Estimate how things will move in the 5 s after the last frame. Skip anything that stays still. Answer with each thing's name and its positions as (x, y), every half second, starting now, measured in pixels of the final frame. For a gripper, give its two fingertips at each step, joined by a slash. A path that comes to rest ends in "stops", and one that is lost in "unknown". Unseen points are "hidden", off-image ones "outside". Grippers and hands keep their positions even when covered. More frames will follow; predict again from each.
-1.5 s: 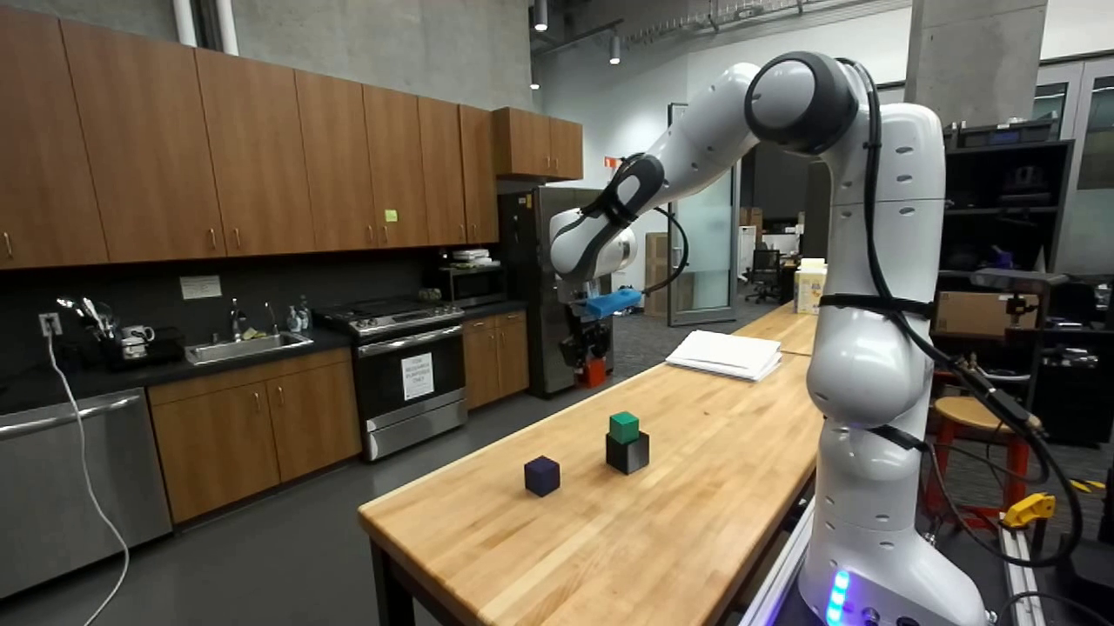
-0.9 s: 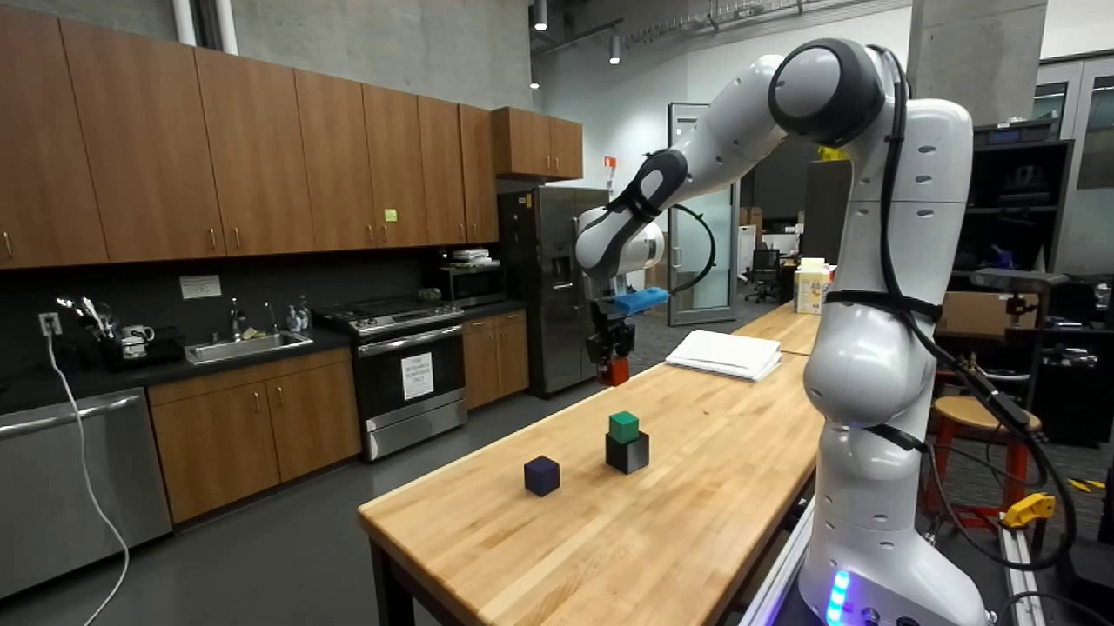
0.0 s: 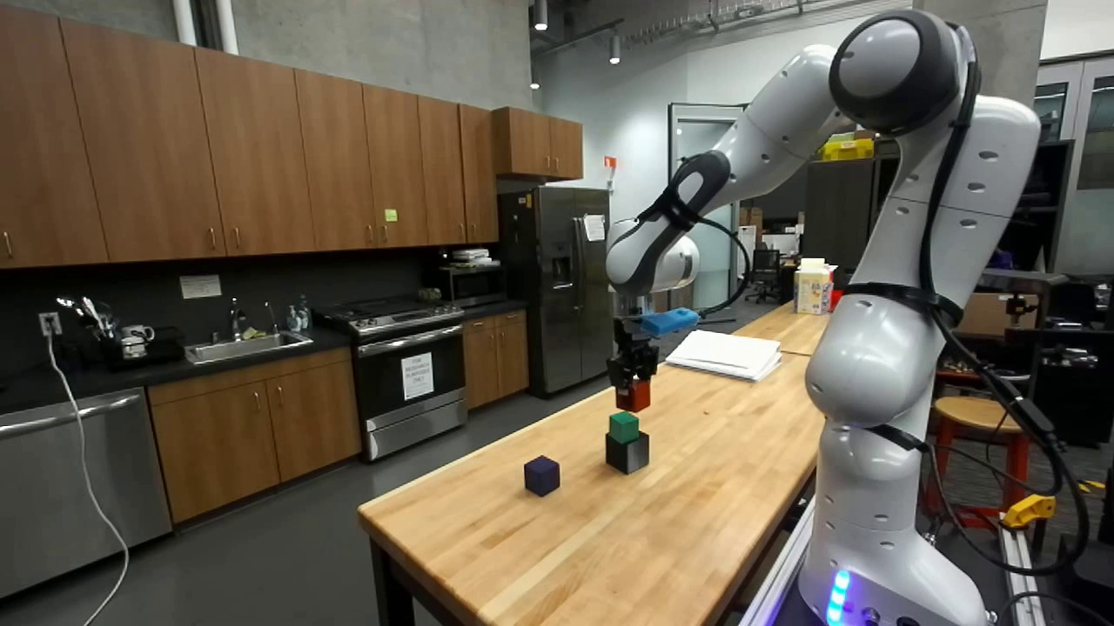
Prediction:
red cube: (634, 396) (627, 399) (620, 402) (616, 399) (619, 396) (624, 399) (632, 407) (623, 406) (612, 403) (602, 395) (611, 396)
gripper: (644, 399)/(629, 406) (634, 406)/(619, 414) (629, 406)/(615, 415) (626, 402)/(612, 410) (629, 399)/(614, 408) (634, 403)/(620, 411) (642, 410)/(628, 418) (640, 411)/(626, 419) (621, 406)/(608, 415) (613, 396)/(599, 404) (622, 395)/(608, 403)

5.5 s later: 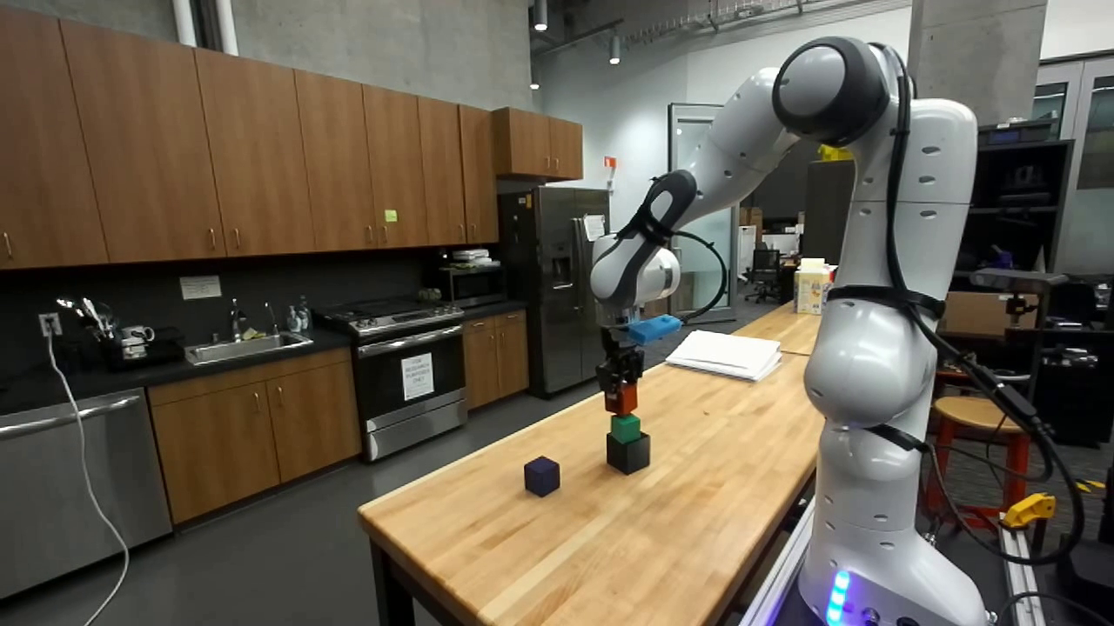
gripper: (631, 401)/(618, 409) (636, 406)/(622, 414) (637, 408)/(623, 416) (636, 405)/(618, 416) (631, 396)/(609, 409) (615, 380)/(593, 394) (596, 384)/(576, 399) (596, 418)/(577, 437) (598, 447)/(575, 470) (587, 466)/(559, 491) (566, 465)/(538, 490)

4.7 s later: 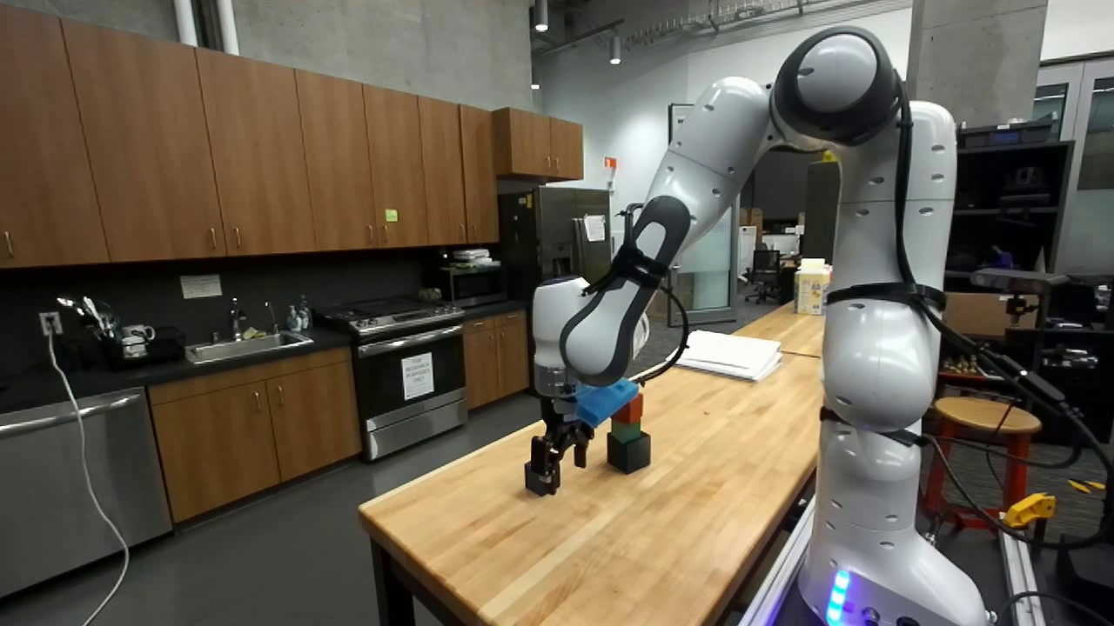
dark purple cube: (541, 475) (541, 475) (541, 475) (541, 475) (541, 475) (541, 475) (541, 473) (538, 463) (535, 453) (542, 420) (554, 386)
gripper: (579, 467)/(551, 492) (562, 463)/(533, 488) (550, 454)/(521, 478) (556, 449)/(528, 473) (561, 451)/(533, 476) (562, 455)/(535, 479) (561, 462)/(537, 484) (554, 468)/(540, 482) (549, 453)/(534, 467) (554, 415)/(540, 427) (570, 382)/(558, 392)

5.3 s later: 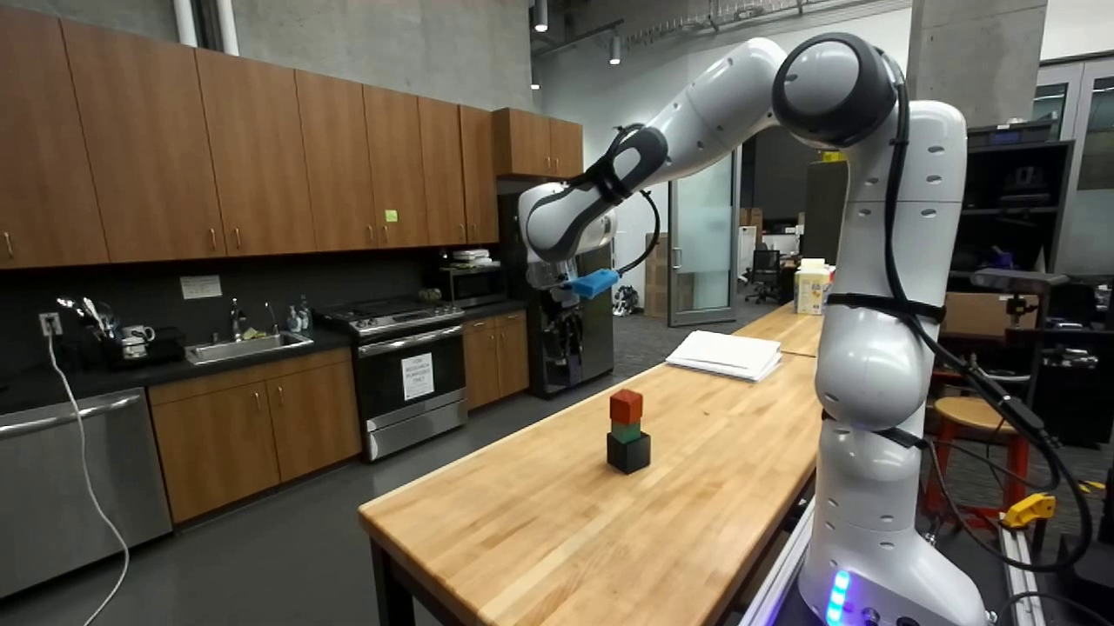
dark purple cube: (564, 369) (577, 360) (597, 363) (606, 366) (616, 368) (625, 371) (626, 384) stops
gripper: (578, 366)/(567, 375) (591, 356)/(581, 364) (611, 360)/(601, 368) (623, 361)/(614, 368) (632, 364)/(622, 372) (639, 369)/(629, 377) (641, 378)/(631, 387) stops

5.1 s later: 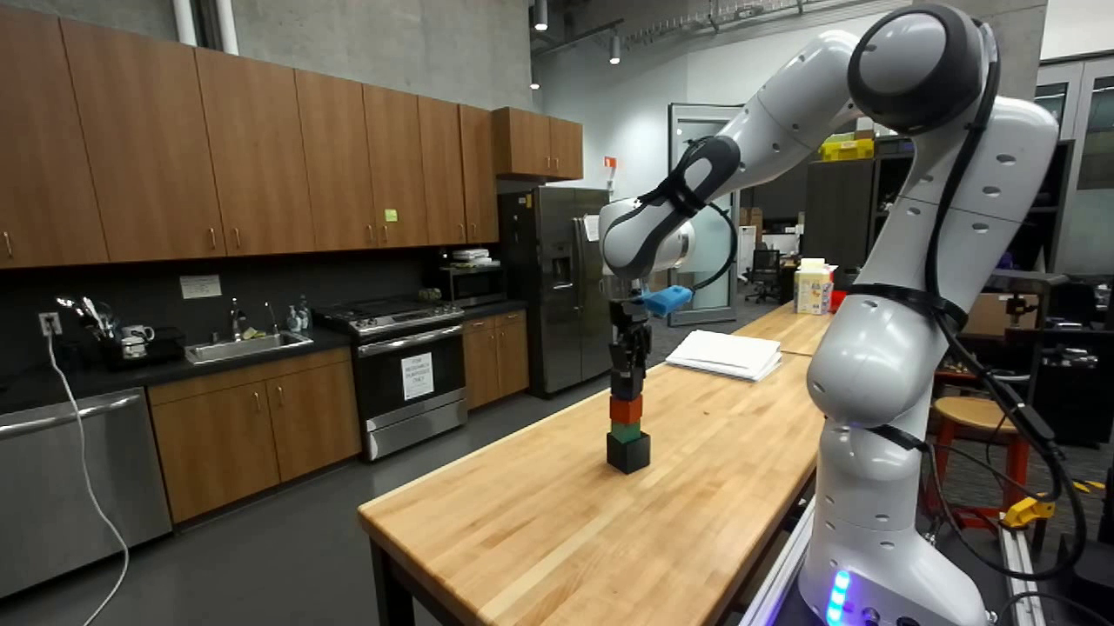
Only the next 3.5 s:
gripper: (641, 379)/(631, 388) (642, 381)/(631, 390) (641, 379)/(629, 389) (643, 371)/(625, 386) (639, 363)/(620, 378) (635, 356)/(616, 370) (635, 346)/(616, 360) (635, 334)/(615, 347)

